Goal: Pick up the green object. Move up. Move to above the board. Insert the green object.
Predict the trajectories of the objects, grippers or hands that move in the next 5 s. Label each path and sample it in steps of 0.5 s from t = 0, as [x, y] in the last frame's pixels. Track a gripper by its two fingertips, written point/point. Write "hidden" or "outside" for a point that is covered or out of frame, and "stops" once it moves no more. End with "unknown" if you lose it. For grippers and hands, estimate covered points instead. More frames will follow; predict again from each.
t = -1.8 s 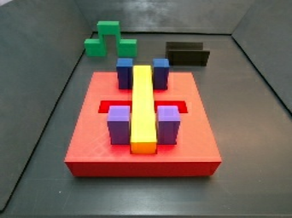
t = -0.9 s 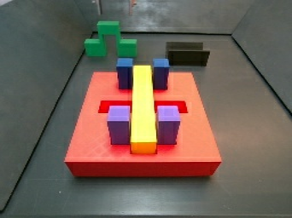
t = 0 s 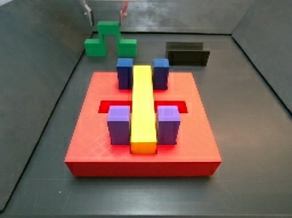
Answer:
green arch-shaped block: [110, 40] [110, 40] [110, 40] [109, 39] [108, 39] [107, 39] [105, 25] hidden hidden hidden hidden
gripper: [121, 25]/[93, 25] [120, 34]/[93, 33] [120, 36]/[93, 35] [113, 35]/[101, 34] [113, 34]/[101, 34] [112, 35]/[100, 35] [110, 22]/[98, 22] outside outside outside outside

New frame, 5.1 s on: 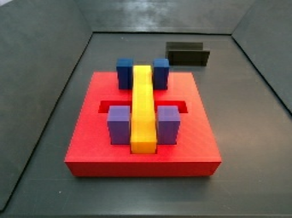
green arch-shaped block: hidden [153, 1] [156, 46] [154, 67] [152, 73] [145, 74] [143, 79] [146, 81] [143, 81] [143, 86] [143, 96]
gripper: outside outside [171, 35]/[144, 34] [167, 59]/[143, 57] [165, 66]/[141, 65] [157, 66]/[134, 65] [154, 72]/[131, 71] [158, 75]/[135, 74] [154, 74]/[132, 74] [155, 82]/[133, 82] [153, 91]/[132, 90]

